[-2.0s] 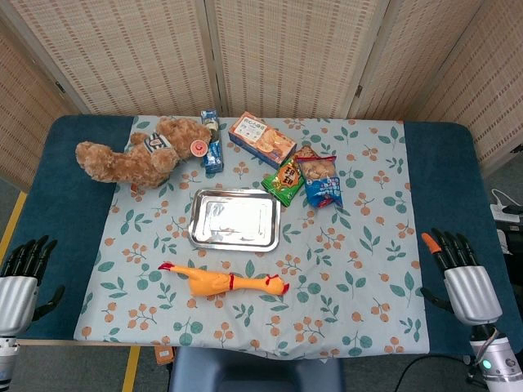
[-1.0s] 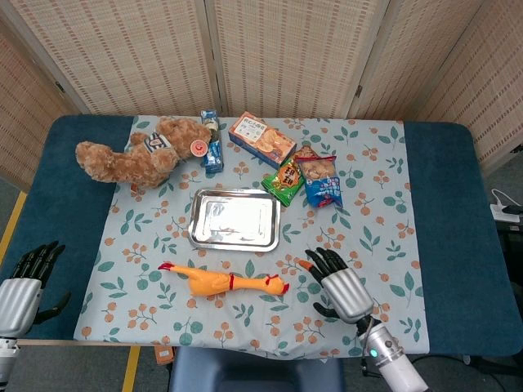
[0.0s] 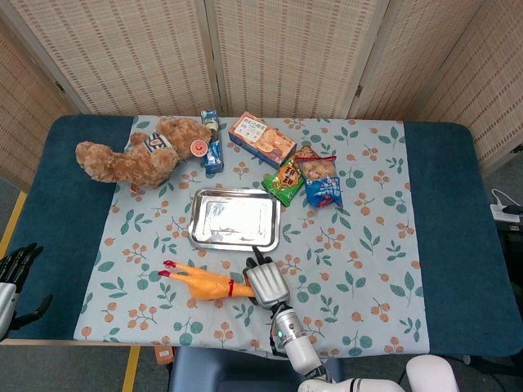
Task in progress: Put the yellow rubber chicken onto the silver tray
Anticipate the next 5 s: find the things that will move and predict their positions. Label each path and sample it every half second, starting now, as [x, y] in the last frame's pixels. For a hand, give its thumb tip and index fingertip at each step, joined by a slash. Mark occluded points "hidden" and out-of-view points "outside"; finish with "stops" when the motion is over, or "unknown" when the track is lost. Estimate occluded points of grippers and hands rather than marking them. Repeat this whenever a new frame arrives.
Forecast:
yellow rubber chicken: [219, 286] [222, 284] [221, 271] [210, 266] [214, 256] [214, 256] [211, 259] [210, 265] [204, 268] [211, 266] [213, 267]
left robot hand: [51, 295]/[43, 247] [71, 299]/[67, 255] [113, 301]/[114, 258] [155, 286]/[159, 238] [181, 288]/[184, 240] [181, 277]/[186, 229] [172, 277]/[179, 230] [168, 276]/[175, 229] [179, 284]/[189, 240] [187, 281]/[196, 248] [189, 285]/[198, 245]
right robot hand: [251, 299]/[244, 273] [259, 288]/[253, 265] [259, 277]/[255, 253] [248, 273]/[246, 249] [248, 270]/[247, 247] [240, 274]/[240, 250] [239, 274]/[241, 250] [241, 275]/[240, 251] [232, 276]/[232, 252] [234, 276]/[233, 251] [237, 275]/[236, 249]

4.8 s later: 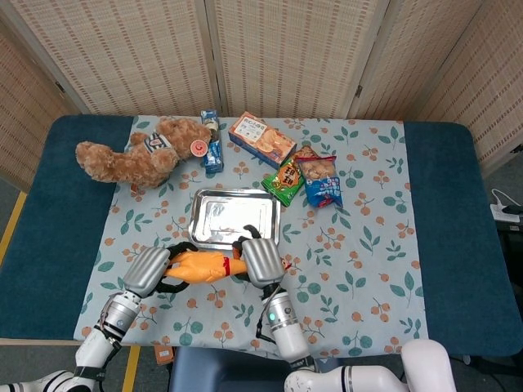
yellow rubber chicken: [212, 266] [214, 268] [217, 266] [224, 264] [221, 261] [223, 265] [230, 263] [245, 248] [250, 233] [241, 228] [238, 218]
left robot hand: [188, 283]/[197, 249] [191, 287]/[199, 240] [195, 287]/[202, 238] [201, 284]/[210, 252] [196, 279]/[204, 247] [199, 291]/[205, 248] [192, 289]/[196, 238] [152, 264]/[149, 213] [113, 260]/[105, 210] [114, 272]/[110, 221] [114, 275]/[110, 223]
right robot hand: [236, 275]/[235, 250] [239, 274]/[238, 248] [241, 273]/[240, 247] [245, 268]/[244, 243] [240, 267]/[242, 245] [243, 268]/[243, 245] [252, 265]/[251, 240] [266, 252]/[266, 228] [270, 238]/[271, 215] [259, 233]/[261, 209] [252, 232]/[254, 200]

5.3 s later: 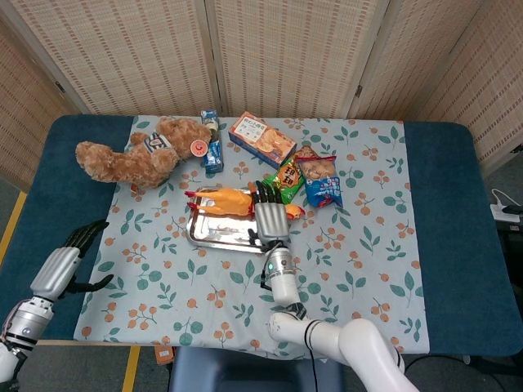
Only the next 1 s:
left robot hand: [112, 275]/[109, 223] [94, 281]/[90, 229] [65, 297]/[58, 249]
right robot hand: [249, 230]/[253, 189] [285, 255]/[272, 205] [369, 291]/[355, 239]

